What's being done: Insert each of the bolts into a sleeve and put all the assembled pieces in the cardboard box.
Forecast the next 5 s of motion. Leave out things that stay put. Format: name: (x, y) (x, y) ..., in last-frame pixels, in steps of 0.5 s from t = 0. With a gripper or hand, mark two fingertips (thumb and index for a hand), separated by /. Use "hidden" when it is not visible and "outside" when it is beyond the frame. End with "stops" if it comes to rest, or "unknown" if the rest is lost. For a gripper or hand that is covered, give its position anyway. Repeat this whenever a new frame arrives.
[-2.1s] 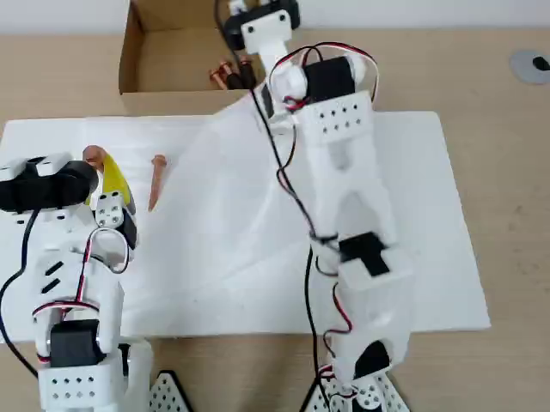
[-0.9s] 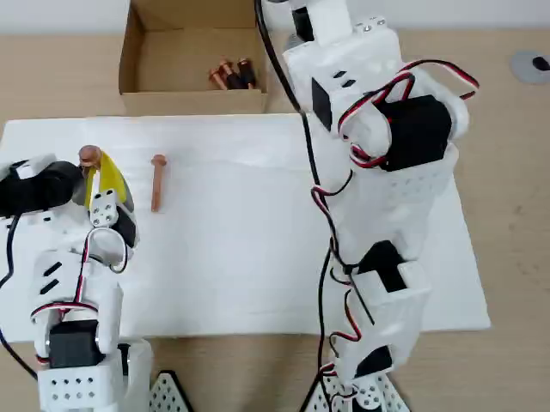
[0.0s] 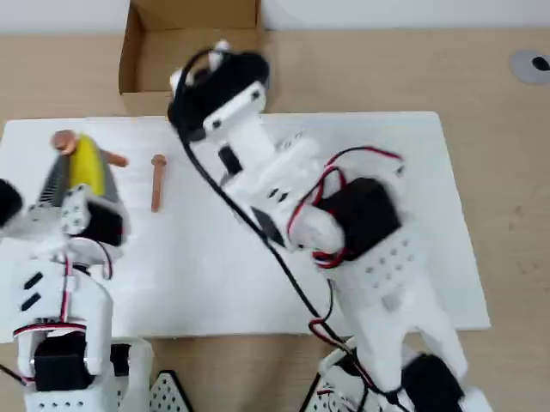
copper bolt: (91, 152) (113, 146) (136, 143) (157, 153) (174, 169) (202, 188) (195, 193) (190, 197) (190, 201) (189, 206) (194, 211)
black sleeve: hidden hidden hidden (213, 195) (214, 216) (215, 223) stops
left gripper: (65, 148)/(83, 135) (84, 143)/(106, 128) (105, 140)/(131, 125) (129, 148)/(155, 136) (151, 159)/(176, 151) (177, 175)/(206, 170) (169, 185)/(198, 179) (163, 191)/(193, 185) (162, 194)/(192, 189) (159, 199)/(190, 195) (167, 202)/(197, 200)
right gripper: (225, 114)/(238, 105) (215, 132)/(227, 122) (207, 165)/(220, 154) (204, 200)/(218, 186) (204, 221)/(218, 205) (205, 228)/(220, 212) stops

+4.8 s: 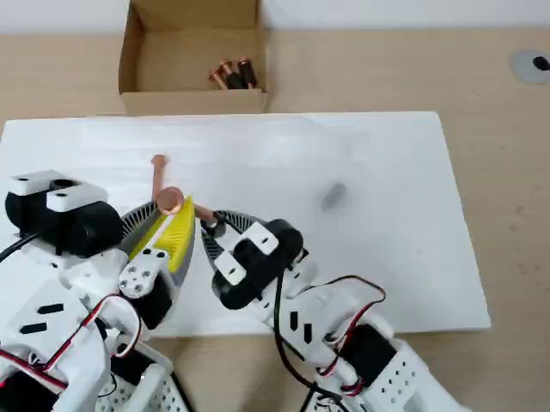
copper bolt: (189, 208) (202, 215) (214, 222) (227, 217) hidden hidden hidden hidden hidden hidden (235, 72)
copper bolt: (157, 182) (157, 182) (157, 182) (157, 182) (157, 182) (157, 182) (157, 182) (157, 182) (176, 185) (209, 206) (214, 212)
black sleeve: (214, 225) hidden hidden (229, 222) hidden hidden hidden hidden hidden hidden (239, 81)
assembled bolt and sleeve: (223, 84) (223, 84) (223, 84) (223, 84) (223, 84) (223, 84) (223, 84) hidden hidden (212, 89) (211, 87)
assembled bolt and sleeve: (233, 78) (233, 78) (233, 78) (233, 78) (233, 78) (233, 78) (233, 78) hidden hidden hidden (222, 82)
left gripper: (159, 201)/(190, 197) (178, 205)/(207, 205) (194, 209)/(222, 213) (161, 217)/(199, 217) (111, 207)/(134, 204) (119, 186)/(151, 181) (117, 187)/(141, 185) (116, 186)/(137, 185) (119, 179)/(140, 178) (144, 165)/(171, 134) (181, 169)/(211, 159)
right gripper: (203, 229)/(219, 213) (205, 230)/(222, 213) (209, 231)/(225, 213) (232, 214)/(249, 196) (282, 153)/(297, 144) (260, 91)/(274, 84) (237, 68)/(251, 61) (226, 74)/(241, 66) (224, 72)/(240, 64) (217, 71)/(243, 41) (299, 63)/(326, 47)

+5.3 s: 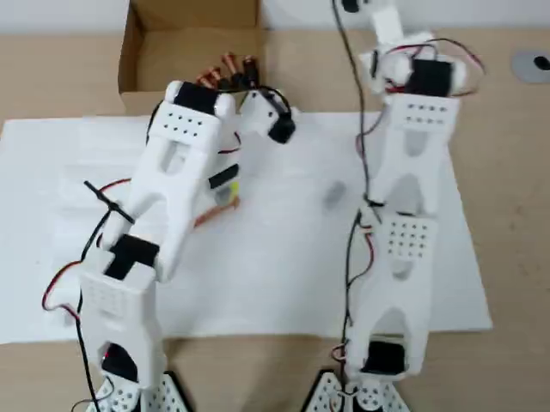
copper bolt: (215, 212) (215, 212) (216, 211) (216, 212) hidden hidden (189, 171) (176, 199) (163, 228) (153, 249) (153, 249)
left gripper: (211, 182)/(234, 192) (224, 193)/(241, 207) (223, 198)/(235, 210) (223, 198)/(235, 210) (221, 179)/(234, 191) (215, 159)/(229, 169) (199, 150)/(215, 155) (178, 186)/(197, 190) (158, 223)/(179, 226) (143, 250)/(166, 251) (143, 250)/(166, 251)
right gripper: (371, 69)/(395, 63) (460, 97)/(480, 99) (471, 105)/(489, 109) (472, 105)/(490, 109) (486, 101)/(503, 106) (459, 124)/(476, 127) (354, 192)/(373, 188) (340, 189)/(362, 186) (326, 186)/(350, 183) (317, 184)/(342, 182) (321, 187)/(343, 185)

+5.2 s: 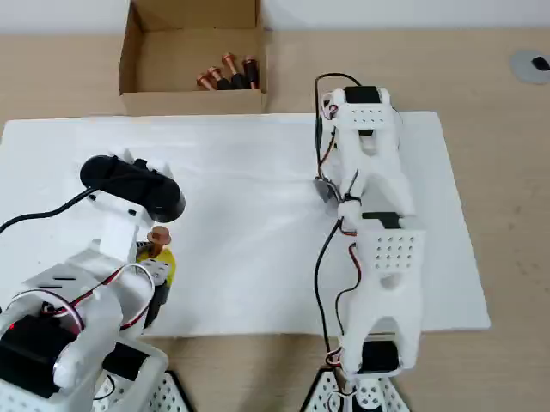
copper bolt: (153, 249) (153, 249) (153, 249) (153, 249) (153, 249) (153, 249) (154, 249) (156, 248) (158, 247) (159, 243) (144, 221)
black sleeve: (325, 191) hidden hidden hidden hidden hidden (288, 167) hidden (296, 49) (294, 31) (293, 27)
left gripper: (143, 250)/(166, 251) (143, 250)/(166, 251) (143, 250)/(166, 251) (143, 250)/(166, 251) (143, 250)/(166, 251) (143, 250)/(166, 251) (144, 249)/(167, 251) (146, 248)/(168, 250) (149, 247)/(171, 249) (151, 242)/(172, 244) (140, 217)/(159, 218)
right gripper: (322, 188)/(344, 185) (292, 191)/(312, 185) (261, 194)/(280, 184) (257, 196)/(275, 184) (253, 197)/(269, 184) (273, 190)/(289, 177) (320, 172)/(336, 160) (343, 150)/(358, 139) (351, 117)/(367, 106) (389, 140)/(406, 135) (362, 219)/(378, 214)

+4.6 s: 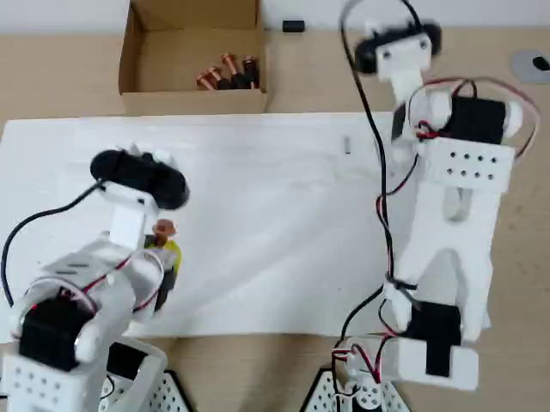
copper bolt: (159, 242) (148, 224) (164, 236) (168, 241) stops
left gripper: (151, 241)/(172, 243) (144, 220)/(163, 221) (160, 231)/(178, 233) (163, 235)/(180, 238) stops
right gripper: (398, 148)/(415, 144) (355, 228)/(371, 223) (334, 256)/(349, 252) stops
hand on the left: outside outside outside outside outside outside outside outside (548, 369)/(533, 330) (548, 378)/(545, 338) (548, 378)/(545, 338)

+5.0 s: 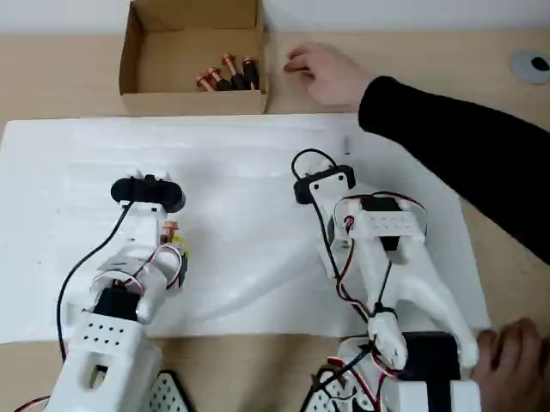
right gripper: (334, 257)/(350, 253) (334, 257)/(350, 253) (334, 257)/(350, 253) (334, 257)/(350, 253) (334, 257)/(350, 253) (334, 257)/(350, 253) (334, 257)/(350, 253) (334, 257)/(350, 253) (334, 257)/(350, 253) (341, 220)/(356, 212) (346, 185)/(361, 175)
hand on the left: (548, 378)/(545, 338) (548, 378)/(545, 338) (548, 378)/(545, 338) (548, 369)/(540, 328) outside outside outside outside outside outside outside
hand on the right: (300, 76)/(285, 68) (288, 149)/(270, 136) (406, 125)/(397, 101) outside outside outside outside outside outside outside outside

